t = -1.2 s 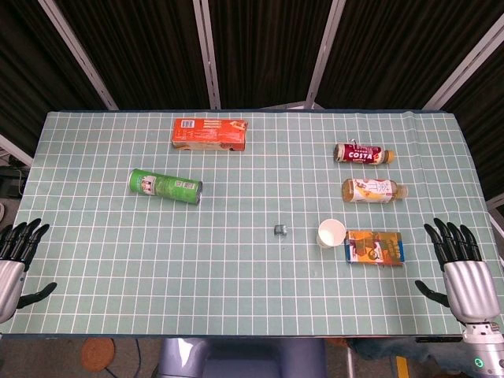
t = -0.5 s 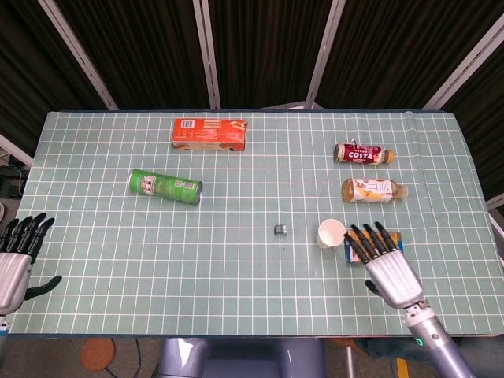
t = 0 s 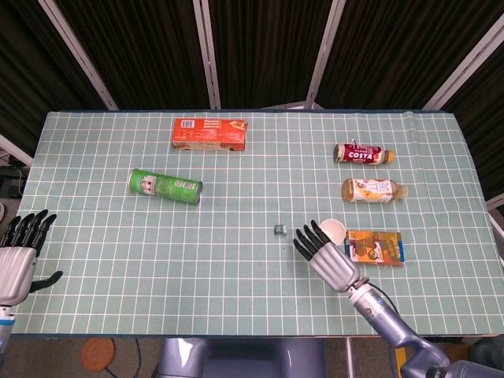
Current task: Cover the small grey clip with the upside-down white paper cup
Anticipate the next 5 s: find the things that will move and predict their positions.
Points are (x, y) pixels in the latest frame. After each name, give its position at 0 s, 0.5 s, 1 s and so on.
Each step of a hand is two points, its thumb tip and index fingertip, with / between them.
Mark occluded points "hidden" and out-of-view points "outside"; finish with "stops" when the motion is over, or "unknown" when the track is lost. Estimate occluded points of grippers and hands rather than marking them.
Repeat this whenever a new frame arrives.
white paper cup: (331, 234) (332, 233) (337, 232) (331, 237) (295, 254) (283, 271) (285, 273) (285, 271) (284, 269) stops
right robot hand: (324, 266)/(295, 240) (338, 253)/(301, 229) (352, 246)/(314, 226) (343, 248)/(311, 226) (304, 265)/(285, 234) (291, 283)/(272, 249) (295, 288)/(271, 254) (289, 288)/(262, 268) (285, 288)/(254, 271) (287, 284)/(256, 264) (286, 282)/(258, 264)

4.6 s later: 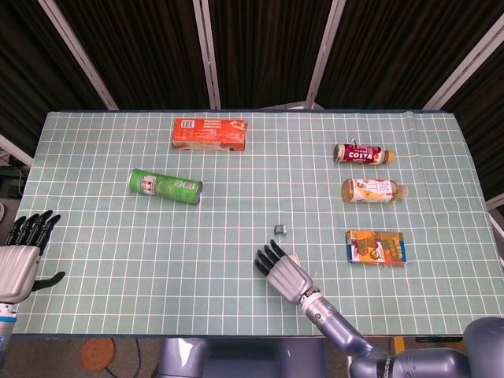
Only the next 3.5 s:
white paper cup: (283, 268) (282, 268) (276, 259) (272, 230) (276, 210) (276, 216) (279, 224) (280, 225)
right robot hand: (287, 283)/(256, 262) (286, 281)/(258, 264) (277, 272)/(255, 252) (267, 242)/(257, 217) (267, 218)/(266, 194) (268, 224)/(267, 200) (273, 232)/(271, 196) (291, 231)/(289, 189)

